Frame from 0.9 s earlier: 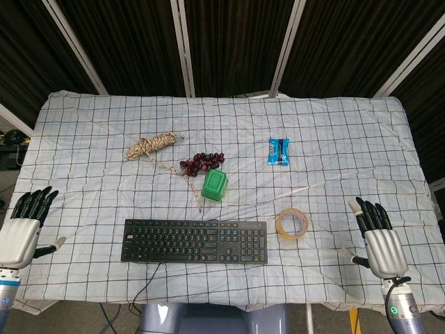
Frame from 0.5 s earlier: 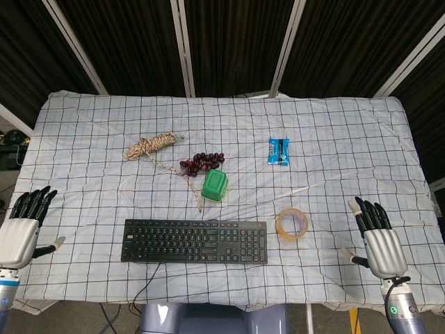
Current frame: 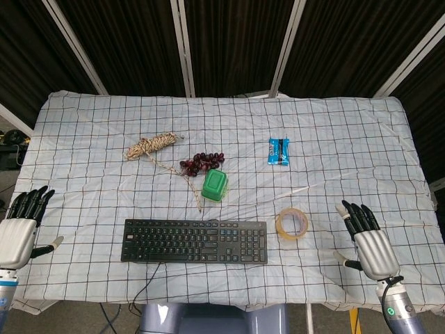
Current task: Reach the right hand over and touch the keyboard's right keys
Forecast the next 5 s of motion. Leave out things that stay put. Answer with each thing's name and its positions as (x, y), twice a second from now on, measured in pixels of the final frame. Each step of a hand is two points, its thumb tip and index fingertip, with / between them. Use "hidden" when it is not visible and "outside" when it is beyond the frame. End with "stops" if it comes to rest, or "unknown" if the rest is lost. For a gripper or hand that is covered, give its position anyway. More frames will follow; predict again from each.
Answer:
left robot hand: (63, 237)/(54, 190) (60, 237)/(52, 190) (60, 236)/(51, 189) (59, 235)/(50, 188) (58, 234)/(48, 187) stops
right robot hand: (334, 253)/(337, 205) (328, 256)/(327, 208) (320, 258)/(312, 218) (305, 270)/(291, 237) (287, 272)/(273, 240) (276, 269)/(263, 238) (269, 268)/(255, 237) (264, 268)/(253, 238) (262, 266)/(251, 237) (266, 260)/(256, 230) (284, 253)/(273, 219)

